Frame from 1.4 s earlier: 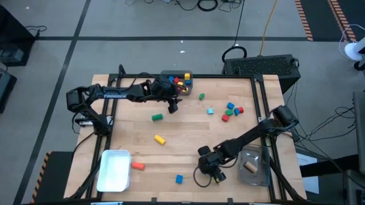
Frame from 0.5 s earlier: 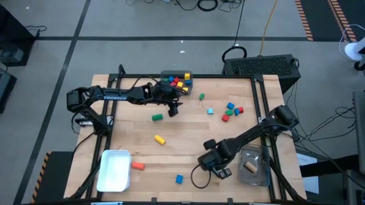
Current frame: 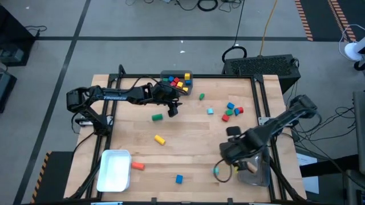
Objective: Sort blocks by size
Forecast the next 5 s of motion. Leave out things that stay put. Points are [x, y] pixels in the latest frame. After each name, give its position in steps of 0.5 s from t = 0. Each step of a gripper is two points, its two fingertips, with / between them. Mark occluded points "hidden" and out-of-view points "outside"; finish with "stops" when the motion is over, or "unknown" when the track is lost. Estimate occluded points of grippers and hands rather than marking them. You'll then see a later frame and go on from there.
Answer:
plain wooden cylinder: [250, 167] hidden hidden hidden [257, 178] stops
robot's left gripper: [180, 97]/[182, 104] [180, 97]/[182, 104] [180, 97]/[182, 104] [181, 99]/[183, 106] [181, 100]/[183, 107] [177, 97]/[179, 104] [163, 95]/[166, 102] [155, 107]/[158, 114] [152, 111]/[155, 117] [155, 112]/[157, 119] [158, 115]/[159, 121]
robot's right gripper: [232, 153]/[231, 148] [249, 153]/[250, 148] [248, 161]/[249, 156] [247, 160]/[248, 156] [246, 162]/[248, 156] [245, 162]/[247, 155] [221, 144]/[222, 138] [193, 134]/[194, 127] [187, 131]/[187, 125] stops

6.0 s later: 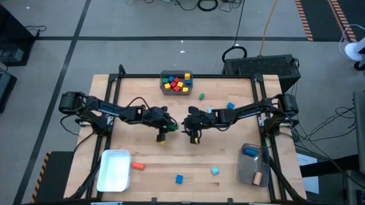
green cylinder: [173, 126] [175, 128] [176, 130] [177, 132] [178, 132] [180, 133] [194, 138] [220, 146] [239, 158] hidden hidden
robot's left gripper: [175, 125]/[175, 130] [177, 128]/[177, 133] [179, 130]/[178, 135] [180, 132]/[179, 136] [180, 132]/[179, 136] [180, 132]/[179, 136] [176, 130]/[174, 138] [173, 132]/[171, 140] [169, 134]/[168, 142] [165, 135]/[164, 144] [162, 137]/[161, 145]
robot's right gripper: [182, 132]/[181, 125] [181, 133]/[179, 126] [181, 137]/[178, 127] [180, 135]/[178, 129] [179, 137]/[177, 131] [179, 135]/[178, 131] [196, 137]/[194, 133] [226, 148]/[225, 143] [244, 160]/[243, 155] [250, 166]/[249, 161] [249, 166]/[249, 159]

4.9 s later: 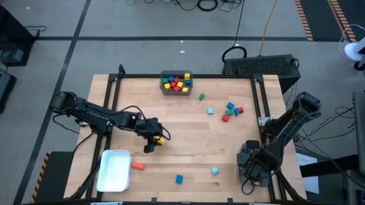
yellow cylinder: [160, 140] [160, 140] [160, 140] [163, 140] [172, 139] [180, 141] [183, 141] [184, 140] [185, 139] [186, 138] [196, 141]
robot's left gripper: [163, 137]/[162, 145] [161, 134]/[160, 143] [159, 136]/[157, 144] [162, 137]/[162, 142] [173, 138]/[172, 143] [181, 140]/[180, 145] [185, 140]/[184, 145] [186, 139]/[185, 145] [187, 137]/[186, 143] [187, 136]/[186, 142] [185, 136]/[184, 144]
robot's right gripper: [249, 166]/[248, 159] [251, 164]/[251, 157] [242, 163]/[241, 156] [230, 160]/[229, 152] [219, 150]/[220, 142] [203, 148]/[204, 141] [192, 148]/[192, 138] [186, 145]/[186, 135] [185, 142]/[185, 134] [185, 141]/[185, 136] [196, 143]/[195, 138]

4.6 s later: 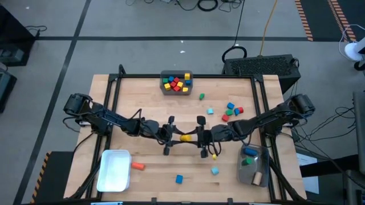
yellow cylinder: [186, 138] [201, 143] [223, 156] [240, 165] [247, 163] [250, 164] [250, 171] [250, 175] stops
robot's left gripper: [187, 136]/[186, 142] [183, 139]/[182, 147] [174, 153]/[172, 159] [166, 158]/[164, 165] [157, 157]/[155, 164] [152, 156]/[152, 163] [146, 164]/[145, 170] [140, 164]/[139, 171] [140, 164]/[138, 171] [139, 163]/[138, 168] [143, 158]/[142, 163]
robot's right gripper: [185, 141]/[185, 136] [200, 144]/[199, 139] [225, 160]/[223, 156] [241, 174]/[240, 169] [251, 167]/[251, 162] [252, 164]/[253, 158] [252, 167]/[253, 161] [249, 164]/[250, 158] [247, 163]/[248, 157] [246, 162]/[247, 156] [241, 166]/[241, 160]

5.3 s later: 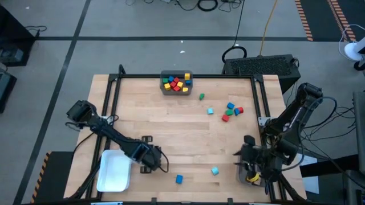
orange-red cylinder: hidden [173, 153] [180, 151] [185, 152] [188, 154] [189, 154] [197, 152] [217, 151] [234, 154] [244, 160] [249, 164]
robot's left gripper: [153, 153]/[152, 158] [176, 151]/[175, 157] [185, 151]/[184, 156] [188, 152]/[186, 157] [192, 154]/[190, 158] [192, 154]/[190, 159] [193, 151]/[191, 158] [193, 149]/[191, 155] [193, 145]/[192, 152] [193, 141]/[193, 148] [193, 137]/[193, 144]
robot's right gripper: [234, 163]/[234, 156] [221, 153]/[221, 146] [202, 150]/[202, 144] [194, 153]/[191, 146] [192, 157]/[189, 151] [190, 157]/[188, 153] [195, 155]/[193, 151] [217, 154]/[216, 150] [238, 156]/[237, 151] [248, 163]/[248, 159] [252, 166]/[253, 160]

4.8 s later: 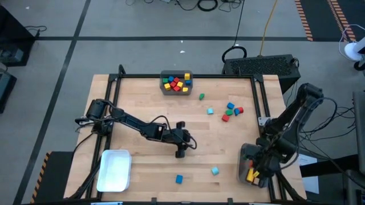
orange-red cylinder: [251, 163] [246, 165] [243, 166] [244, 166] [246, 168] stops
robot's left gripper: [193, 138]/[193, 145] [193, 133]/[193, 140] [194, 128]/[195, 135] [192, 131]/[193, 138] [192, 126]/[193, 132] [191, 105]/[194, 110] [191, 97]/[194, 103] [182, 109]/[184, 114] [179, 114]/[181, 120] stops
robot's right gripper: [253, 166]/[253, 161] [250, 159]/[254, 154] [245, 151]/[250, 148] [234, 128]/[238, 126] [213, 138]/[217, 136] [215, 129]/[219, 127] [214, 102]/[217, 100] [197, 99]/[200, 96] [200, 102]/[204, 95] [202, 97]/[205, 90] [203, 100]/[207, 93]

